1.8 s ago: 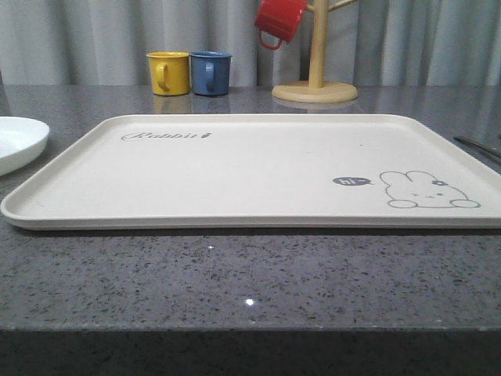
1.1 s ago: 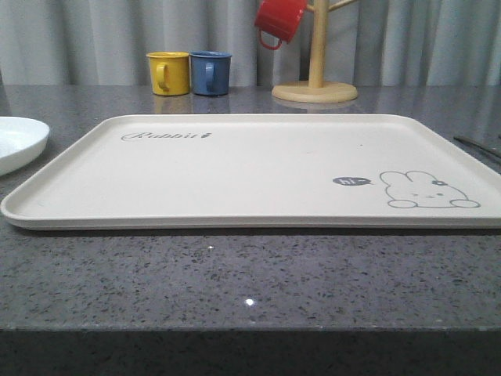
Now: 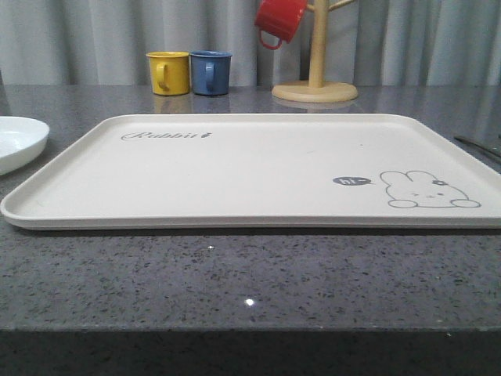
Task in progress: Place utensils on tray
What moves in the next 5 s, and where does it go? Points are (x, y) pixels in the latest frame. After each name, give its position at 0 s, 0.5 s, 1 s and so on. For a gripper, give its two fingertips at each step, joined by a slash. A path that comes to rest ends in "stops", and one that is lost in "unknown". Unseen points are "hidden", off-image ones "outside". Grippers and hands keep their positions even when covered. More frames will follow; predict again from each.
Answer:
white round plate: (20, 144) (20, 144) (20, 144) (20, 144) (20, 144) (20, 144) (22, 144) (28, 105) (51, 73) (124, 126) (179, 166)
robot's left gripper: outside outside outside outside outside outside outside outside outside (90, 81)/(91, 81) (109, 136)/(114, 135)

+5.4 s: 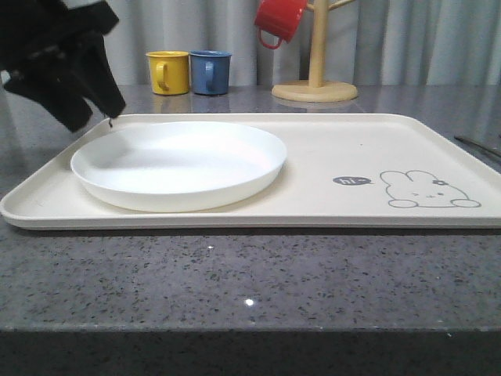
metal fork: (481, 146) (481, 146) (481, 146) (481, 146) (481, 146) (481, 146) (479, 149) (445, 144) (402, 137) (364, 164) (345, 171)
robot's left gripper: (93, 109)/(117, 103) outside outside stops
robot's right gripper: outside outside outside outside outside outside outside outside (391, 115)/(399, 116) (343, 154)/(351, 155) (333, 154)/(351, 156)

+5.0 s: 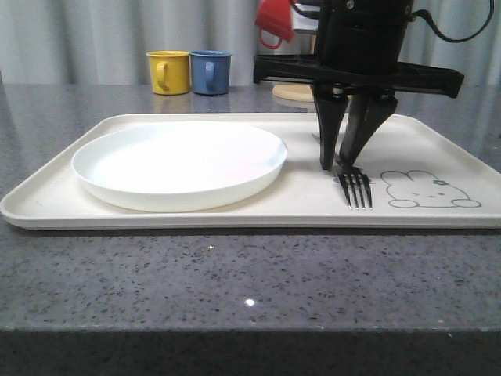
pair of metal chopsticks: hidden hidden hidden hidden hidden (498, 137) (479, 105) (423, 121) (399, 163) (400, 173) (400, 173)
robot's right gripper: (333, 154)/(351, 156) (351, 135)/(389, 135) outside outside outside outside outside (400, 101)/(416, 103) (391, 154)/(407, 156) (386, 147)/(423, 151) outside

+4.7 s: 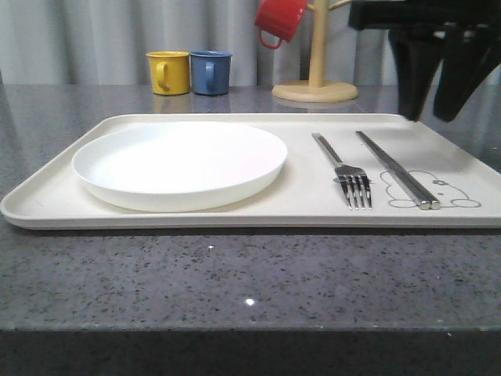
metal spoon: hidden hidden hidden hidden hidden (467, 68) (441, 137) (434, 155) (431, 164) stops
robot's right gripper: (415, 110)/(452, 110) outside outside outside outside (483, 57)/(490, 58) (435, 117)/(442, 118) (424, 144)/(432, 146) (411, 132)/(443, 137) outside outside

